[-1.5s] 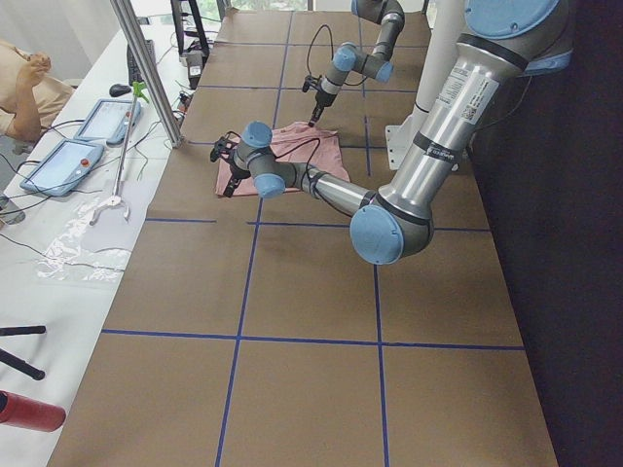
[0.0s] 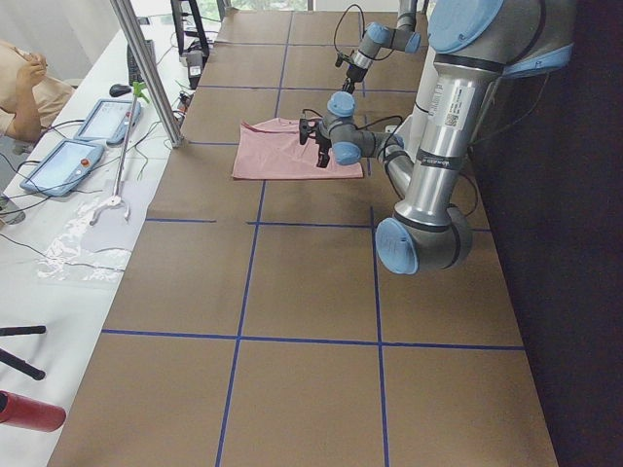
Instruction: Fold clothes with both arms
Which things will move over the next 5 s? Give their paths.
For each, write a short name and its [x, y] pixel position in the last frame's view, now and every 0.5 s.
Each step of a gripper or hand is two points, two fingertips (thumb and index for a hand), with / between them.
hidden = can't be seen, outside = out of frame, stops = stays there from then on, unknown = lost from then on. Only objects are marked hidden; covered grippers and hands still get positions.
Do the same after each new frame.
person's hand: [41, 66]/[42, 56] [42, 69]/[38, 59] [43, 72]/[34, 61] [33, 68]/[24, 58] [20, 64]/[13, 53] [8, 59]/[3, 48] [14, 61]/[11, 51] [24, 65]/[24, 55] [35, 69]/[36, 59] stops
robot's left gripper: [312, 166]/[313, 145] [345, 170]/[341, 155] [358, 175]/[354, 163] [363, 176]/[359, 165] [363, 179]/[360, 167] [363, 177]/[360, 168] [363, 177]/[360, 169] [361, 173]/[361, 172] [362, 170]/[361, 169] stops
robot's right gripper: [338, 107]/[338, 99] [340, 106]/[340, 98] [340, 104]/[340, 97] [340, 104]/[340, 97] [340, 104]/[340, 97] [340, 104]/[340, 97] [340, 104]/[340, 97] [341, 105]/[341, 98] [340, 114]/[341, 107] [338, 125]/[339, 117] [338, 128]/[339, 121]

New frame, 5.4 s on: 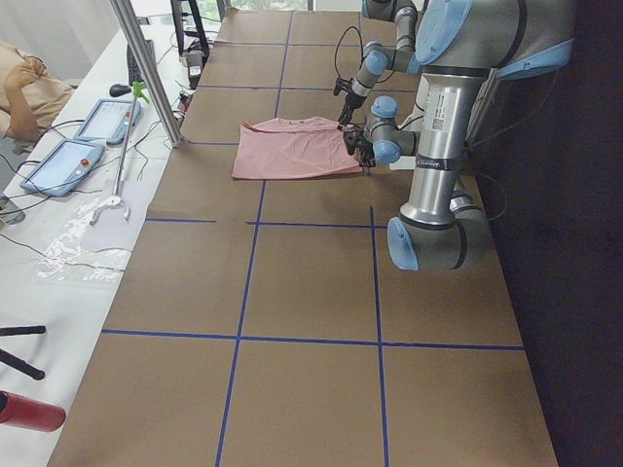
pink shirt: [296, 150] [296, 150] [296, 150] [296, 149] [297, 149] [305, 146] [313, 143] [321, 141] [317, 144] [308, 147] [300, 150]
robot's left gripper: [362, 165]/[362, 165] [362, 165]/[362, 165] [362, 166]/[362, 166] [362, 165]/[362, 165] [362, 165]/[362, 165] [362, 164]/[362, 164] [371, 141]/[371, 140] [378, 123]/[378, 123] [343, 131]/[343, 131] [309, 144]/[309, 144] [280, 160]/[280, 160]
robot's right gripper: [338, 129]/[339, 122] [339, 129]/[340, 122] [340, 129]/[341, 121] [340, 130]/[341, 122] [340, 129]/[341, 124] [340, 126]/[340, 125] [345, 108]/[345, 108] [355, 91]/[355, 91] [332, 98]/[332, 98] [305, 110]/[305, 109] [281, 123]/[281, 122]

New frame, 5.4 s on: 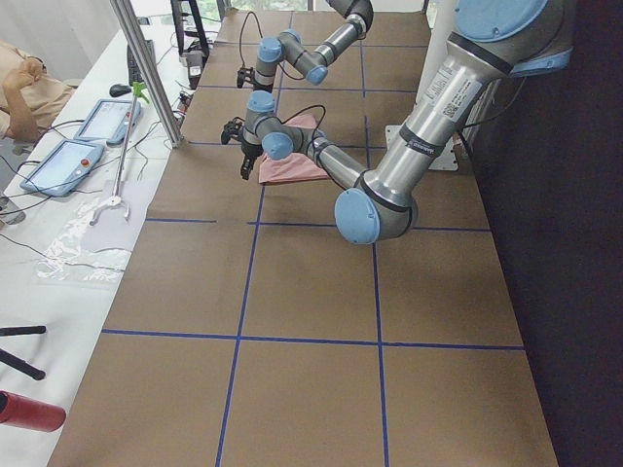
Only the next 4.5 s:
person's hand: [35, 75]/[39, 67] [35, 74]/[38, 65] [38, 75]/[41, 67] [42, 76]/[45, 68] [42, 77]/[46, 70] [43, 78]/[46, 72] [43, 79]/[47, 73] [44, 81]/[49, 75] [47, 81]/[53, 76] [49, 82]/[56, 76]
robot's left gripper: [246, 179]/[251, 170] [244, 182]/[254, 164] [222, 196]/[241, 180] [204, 250]/[229, 230] [237, 323]/[255, 292] [273, 355]/[288, 320] [280, 351]/[294, 316] [278, 343]/[294, 309] stops
robot's right gripper: [257, 118]/[259, 108] [255, 107]/[257, 94] [257, 71]/[255, 59] [271, 32]/[268, 23] [303, 13]/[300, 7] [312, 2]/outside [316, 2]/outside stops

